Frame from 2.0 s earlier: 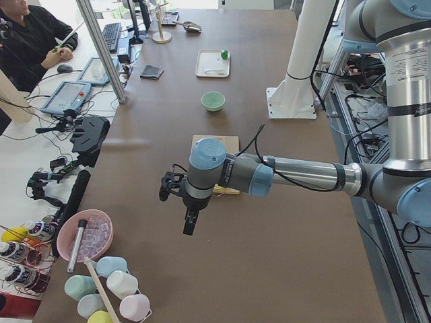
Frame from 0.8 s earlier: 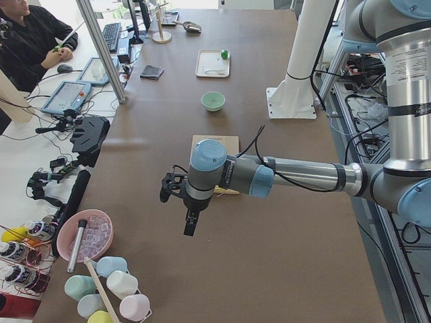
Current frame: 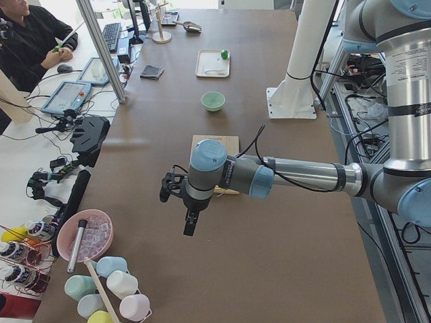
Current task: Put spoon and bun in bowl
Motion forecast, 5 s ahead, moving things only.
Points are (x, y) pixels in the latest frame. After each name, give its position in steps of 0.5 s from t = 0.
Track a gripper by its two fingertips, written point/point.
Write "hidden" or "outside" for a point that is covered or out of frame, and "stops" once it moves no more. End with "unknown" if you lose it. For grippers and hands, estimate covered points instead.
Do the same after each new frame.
robot's left gripper: (188, 233)/(193, 209) (188, 233)/(193, 209) (188, 234)/(193, 210) (180, 213)/(187, 191) (169, 184)/(178, 165) (165, 171)/(173, 153) (171, 163)/(178, 146) (175, 159)/(182, 143) stops
robot's right gripper: (223, 5)/outside (223, 5)/outside (222, 5)/outside (214, 6)/outside (210, 21)/(209, 15) (209, 41)/(209, 35) (212, 56)/(213, 49) (213, 68)/(213, 61) (210, 74)/(210, 67) (210, 74)/(210, 70) (211, 72)/(211, 71)

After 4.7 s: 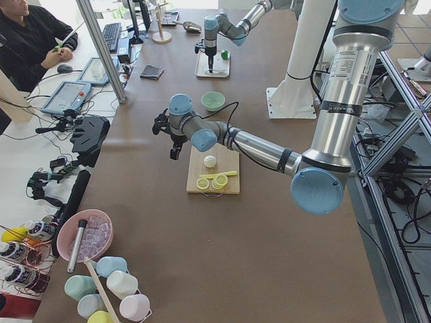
white spoon: (215, 71) (216, 69) (217, 68) (214, 68) (212, 69) (210, 72) (208, 75) (211, 85) (209, 91) (207, 95) (206, 100)
white bun: (210, 161) (210, 161) (210, 161) (210, 161) (210, 159) (208, 152) (206, 144) (196, 122) (198, 115) (201, 108) (203, 102)
robot's left gripper: (176, 158)/(183, 142) (180, 159)/(187, 143) (193, 161)/(199, 146) (202, 169)/(208, 154) (205, 167)/(211, 153) (207, 160)/(209, 156) (202, 145)/(203, 143) (193, 121)/(193, 120) (191, 115)/(192, 114) (191, 114)/(192, 113) (198, 104)/(198, 103)
robot's right gripper: (210, 73)/(210, 71) (211, 71)/(211, 70) (209, 71)/(209, 69) (206, 71)/(206, 69) (204, 71)/(204, 70) (201, 73)/(201, 72) (199, 77)/(199, 75) (201, 86)/(201, 85) (203, 93)/(203, 91) (204, 96)/(204, 94) (198, 90)/(199, 85)

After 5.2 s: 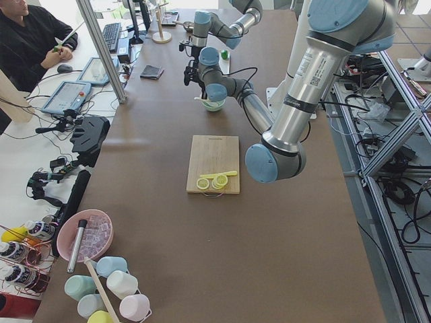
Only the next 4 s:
robot's left gripper: (204, 97)/(204, 96) (210, 90)/(210, 89) (208, 94)/(209, 88) (205, 102)/(207, 89) (189, 109)/(192, 97) (161, 137)/(170, 124) (156, 186)/(163, 168) (172, 206)/(175, 184) (179, 209)/(180, 186)
robot's right gripper: (194, 80)/(196, 75) (198, 59)/(197, 54) (202, 47)/(200, 42) (202, 32)/(200, 27) (209, 19)/(206, 14) (215, 10)/(214, 4) (217, 5)/(217, 0) stops

